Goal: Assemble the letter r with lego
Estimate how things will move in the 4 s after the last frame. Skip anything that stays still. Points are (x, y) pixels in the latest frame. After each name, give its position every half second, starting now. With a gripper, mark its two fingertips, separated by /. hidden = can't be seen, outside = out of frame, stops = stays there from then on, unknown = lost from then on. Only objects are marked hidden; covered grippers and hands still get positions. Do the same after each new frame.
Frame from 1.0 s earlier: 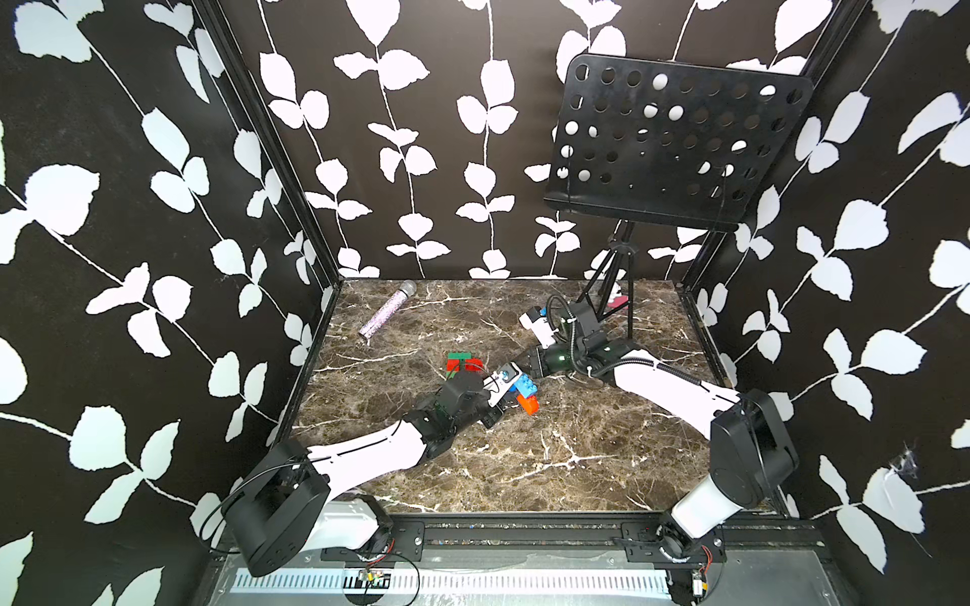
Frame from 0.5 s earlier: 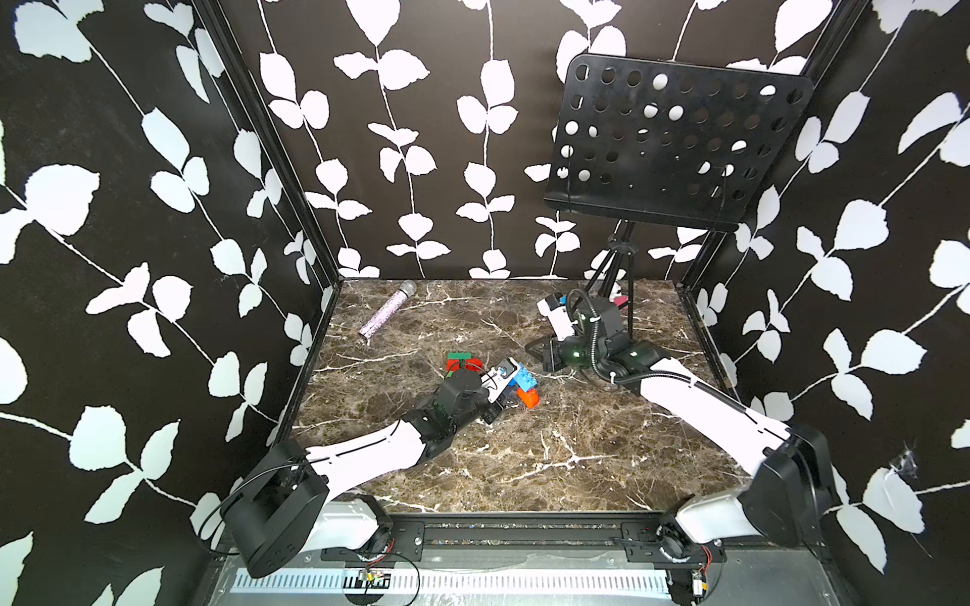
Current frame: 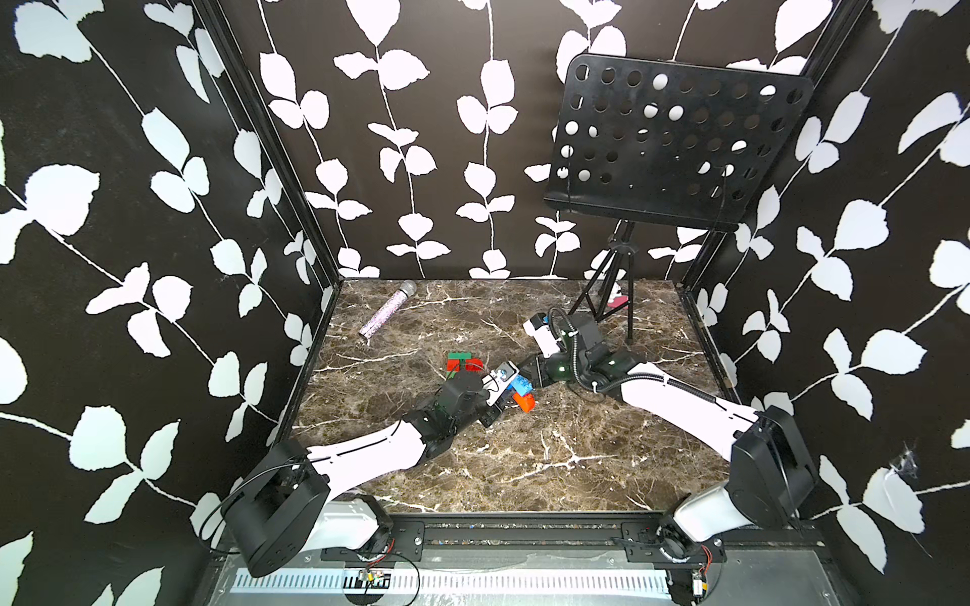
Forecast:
left gripper: (505, 383)/(515, 395) (506, 376)/(517, 388) (504, 373)/(519, 380) (500, 368)/(517, 373) (493, 358)/(505, 370) (487, 348)/(494, 367) (430, 357)/(454, 371) (370, 368)/(416, 372) (373, 364)/(417, 365)
right gripper: (520, 377)/(518, 361) (540, 364)/(538, 351) (562, 361)/(559, 346) (581, 360)/(576, 343) (587, 363)/(581, 344) (594, 366)/(585, 346) (614, 375)/(609, 357) (630, 385)/(631, 370) (626, 388)/(627, 371)

